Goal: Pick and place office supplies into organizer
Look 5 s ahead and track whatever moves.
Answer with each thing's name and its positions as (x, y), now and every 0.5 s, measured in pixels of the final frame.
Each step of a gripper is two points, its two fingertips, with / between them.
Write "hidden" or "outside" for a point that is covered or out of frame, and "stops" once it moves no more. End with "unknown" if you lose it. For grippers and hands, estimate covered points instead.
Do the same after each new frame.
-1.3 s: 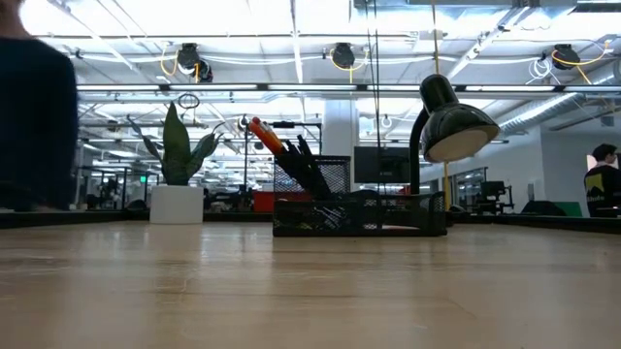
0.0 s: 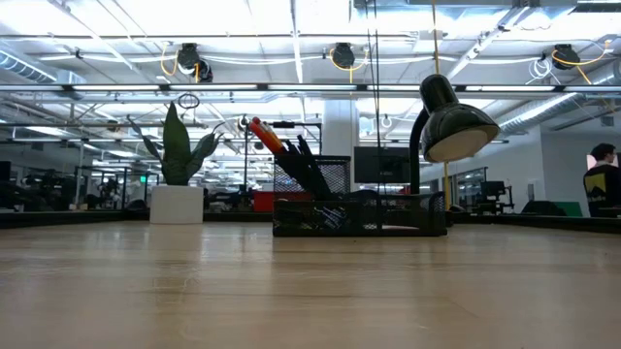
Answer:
left gripper: outside outside outside outside outside outside (100, 30)/(85, 15) (125, 51)/(114, 38) (139, 68)/(131, 57) (147, 93)/(142, 84) (152, 100)/(147, 93)
right gripper: outside outside outside outside outside outside outside outside (529, 29)/(533, 22) (513, 47)/(517, 42) (484, 80)/(487, 76)

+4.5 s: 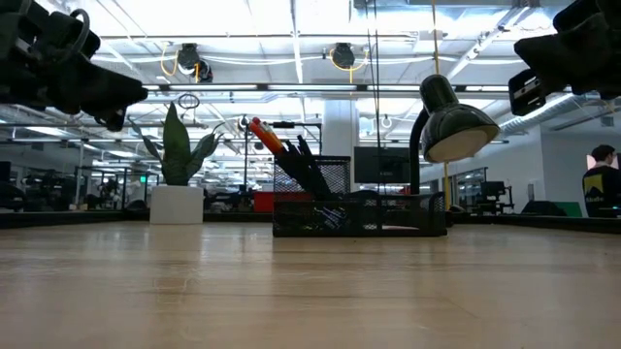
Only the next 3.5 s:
left gripper: (147, 93)/(142, 84) (152, 100)/(147, 93) stops
right gripper: (513, 47)/(517, 42) (484, 80)/(487, 76) stops

